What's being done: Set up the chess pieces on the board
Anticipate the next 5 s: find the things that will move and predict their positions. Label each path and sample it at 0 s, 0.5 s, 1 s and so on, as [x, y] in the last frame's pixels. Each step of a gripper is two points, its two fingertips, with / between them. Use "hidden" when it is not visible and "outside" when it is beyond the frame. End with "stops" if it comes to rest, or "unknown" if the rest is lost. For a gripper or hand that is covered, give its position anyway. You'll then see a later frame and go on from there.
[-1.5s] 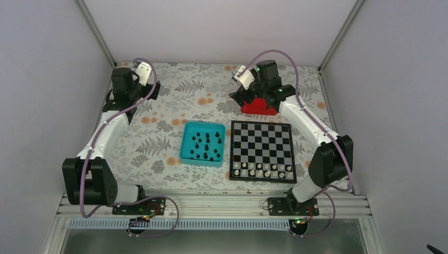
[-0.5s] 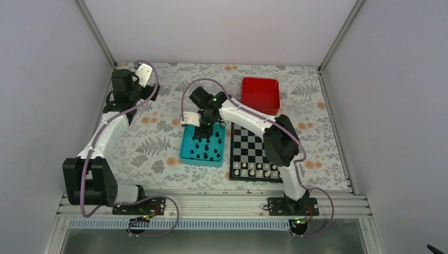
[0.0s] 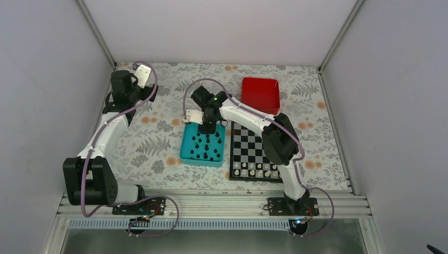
black chess rook: [207, 135] hidden hidden hidden hidden hidden hidden [237, 124] stops
robot's right gripper: [202, 133]/[204, 126] [205, 135]/[206, 129] [206, 137]/[207, 131] [207, 136]/[207, 134] [202, 126]/[203, 124] [234, 105]/[235, 104] [237, 120]/[237, 119] [237, 123]/[238, 121] [238, 124]/[239, 123] [237, 125]/[238, 124] [235, 123]/[238, 115]

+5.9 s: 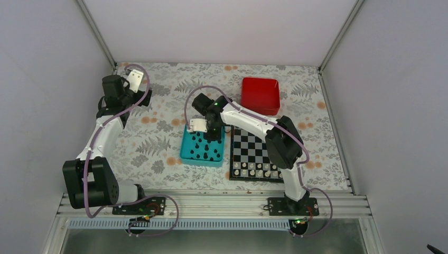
black chess rook: [209, 140] hidden hidden hidden hidden hidden [287, 127] stops
robot's right gripper: [209, 140]/[210, 134] [209, 143]/[209, 137] [210, 142]/[210, 137] [210, 137]/[210, 136] [242, 104]/[243, 102] [288, 123]/[289, 122] [285, 127]/[286, 126] [286, 127]/[287, 126] [286, 127]/[287, 126] [285, 128]/[287, 126] [284, 118]/[289, 112]

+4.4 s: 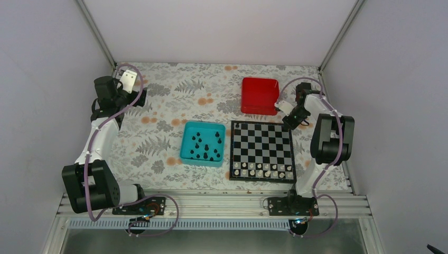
black chess bishop: [217, 134] [217, 134] [217, 134] [217, 134] [217, 134] [217, 134] hidden hidden hidden [251, 126] [251, 126]
robot's right gripper: [286, 128]/[287, 126] [285, 122]/[290, 117] [230, 115]/[232, 107] [217, 132]/[218, 126] [217, 135]/[217, 129] [217, 134]/[217, 131] [215, 130]/[215, 129] [243, 107]/[244, 106] [257, 123]/[257, 122] [253, 125]/[253, 124] [252, 125]/[252, 124]

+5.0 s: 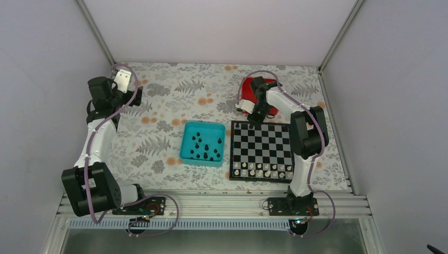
black chess knight: [219, 140] [219, 140] [219, 140] [219, 140] [219, 140] [219, 140] [219, 140] hidden hidden hidden [244, 126]
robot's right gripper: [252, 125]/[252, 124] [250, 127]/[253, 122] [231, 119]/[234, 112] [215, 138]/[215, 130] [218, 140]/[219, 132] [220, 142]/[220, 135] [220, 141]/[220, 139] [218, 135]/[218, 133] [240, 117]/[241, 115] [244, 123]/[245, 121] [246, 125]/[246, 123]

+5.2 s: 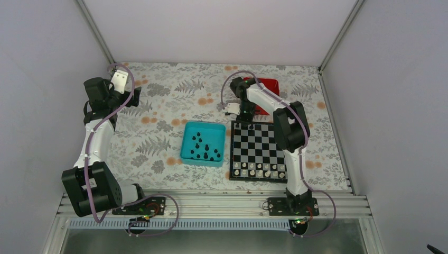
tall black chess piece: [206, 147] [206, 147] [206, 147] [206, 147] [206, 147] [206, 147] [206, 147] hidden hidden [259, 124] [258, 126]
robot's right gripper: [245, 126]/[246, 124] [244, 127]/[246, 123] [238, 118]/[240, 110] [209, 138]/[209, 129] [208, 147]/[208, 139] [207, 150]/[206, 145] [208, 145]/[208, 144] [245, 108]/[245, 106] [264, 122]/[264, 121] [259, 124]/[260, 123] [257, 127]/[258, 125]

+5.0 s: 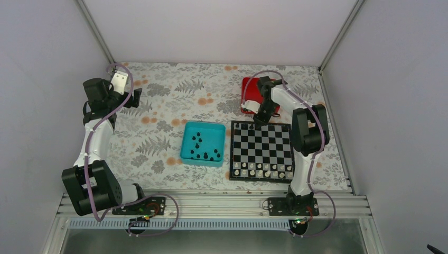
tall black chess piece: [205, 155] [205, 155] [205, 155] [205, 155] [205, 155] [205, 155] hidden hidden [269, 120] [265, 125] [265, 126]
robot's right gripper: [257, 126]/[258, 125] [257, 124]/[260, 119] [216, 126]/[216, 117] [208, 152]/[207, 144] [206, 156]/[205, 149] [205, 156]/[205, 152] [206, 153]/[206, 151] [239, 109]/[240, 107] [269, 119]/[270, 117] [266, 124]/[267, 122] [265, 125]/[267, 123]

